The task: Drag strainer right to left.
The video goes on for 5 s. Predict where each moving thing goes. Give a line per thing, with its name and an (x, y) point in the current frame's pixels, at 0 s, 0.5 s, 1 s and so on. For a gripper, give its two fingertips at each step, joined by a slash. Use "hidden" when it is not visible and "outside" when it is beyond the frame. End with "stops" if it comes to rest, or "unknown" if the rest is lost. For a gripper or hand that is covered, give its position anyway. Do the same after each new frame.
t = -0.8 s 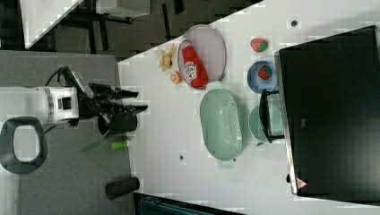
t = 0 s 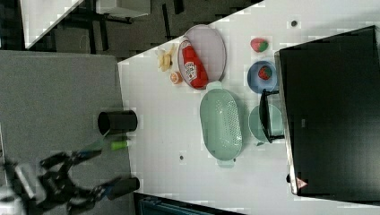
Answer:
green oval strainer: (221, 125) (221, 125) (221, 125) (220, 126) (219, 128) (214, 128) (205, 128) (195, 128) (186, 128) (178, 128) (171, 129)
black robot gripper: (102, 152)/(121, 178) (164, 133)/(176, 158) (212, 115)/(218, 139) (216, 113)/(221, 136) (222, 119)/(227, 140) (220, 120)/(223, 141) (207, 119)/(209, 140) (193, 119)/(196, 140) (183, 121)/(186, 141) (177, 121)/(179, 140) (170, 121)/(173, 140)

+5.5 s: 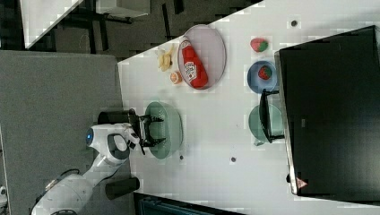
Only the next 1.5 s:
black robot gripper: (163, 121)/(166, 139) (161, 122)/(163, 140) (159, 124)/(161, 143) (157, 127)/(160, 146)

